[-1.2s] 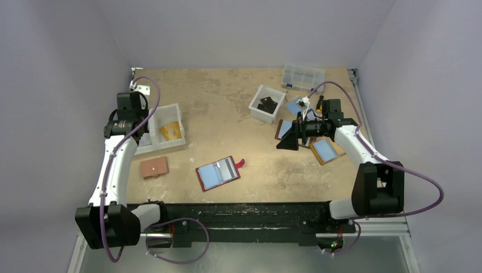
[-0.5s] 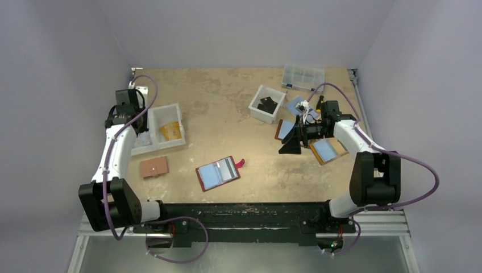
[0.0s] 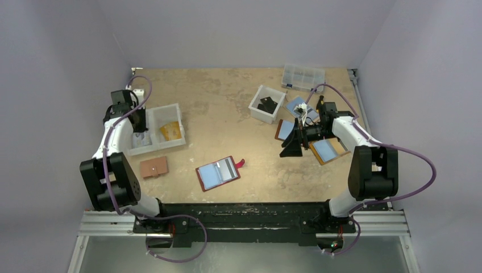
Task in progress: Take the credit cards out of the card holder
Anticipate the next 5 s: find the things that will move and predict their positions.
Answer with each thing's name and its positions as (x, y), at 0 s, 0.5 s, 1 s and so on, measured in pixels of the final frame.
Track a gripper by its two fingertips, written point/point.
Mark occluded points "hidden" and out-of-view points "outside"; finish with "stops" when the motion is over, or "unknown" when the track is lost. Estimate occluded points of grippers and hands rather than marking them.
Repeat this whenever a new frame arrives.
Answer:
left gripper: (138, 132)/(145, 131) (136, 135)/(145, 133) (129, 110)/(139, 114) (144, 92)/(161, 116) (172, 109)/(188, 129) (188, 130)/(204, 154) (195, 139)/(212, 165) (212, 148)/(224, 169) (234, 166)/(233, 173) (231, 171)/(229, 175) (233, 170)/(231, 175)
right gripper: (280, 156)/(296, 125) (280, 156)/(296, 125) (281, 158)/(294, 129) (284, 155)/(289, 140) (293, 142)/(303, 125) (308, 141)/(320, 118) (311, 138)/(324, 116) (306, 138)/(319, 120) (298, 146)/(309, 129) (296, 149)/(306, 132) (296, 149)/(305, 133)

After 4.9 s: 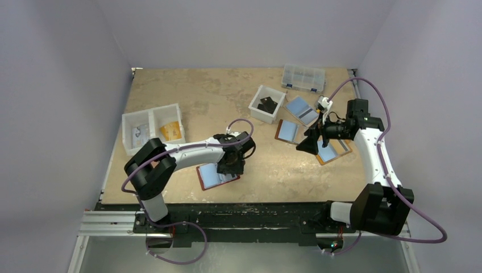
red open card holder: (218, 173) (230, 162) stops
left gripper: (231, 171)/(230, 176) (243, 161)/(242, 166) (245, 160)/(243, 164) (241, 152)/(242, 160) (226, 114)/(241, 136) (186, 105)/(210, 122) (176, 96)/(201, 114) (179, 95)/(204, 115) (178, 96)/(203, 115) (183, 95)/(206, 116) (186, 96)/(208, 117)
right gripper: (296, 149)/(305, 133) (296, 151)/(304, 135) (293, 153)/(302, 136) (290, 153)/(297, 136) (295, 136)/(302, 118) (315, 109)/(331, 90) (320, 97)/(342, 78) stops

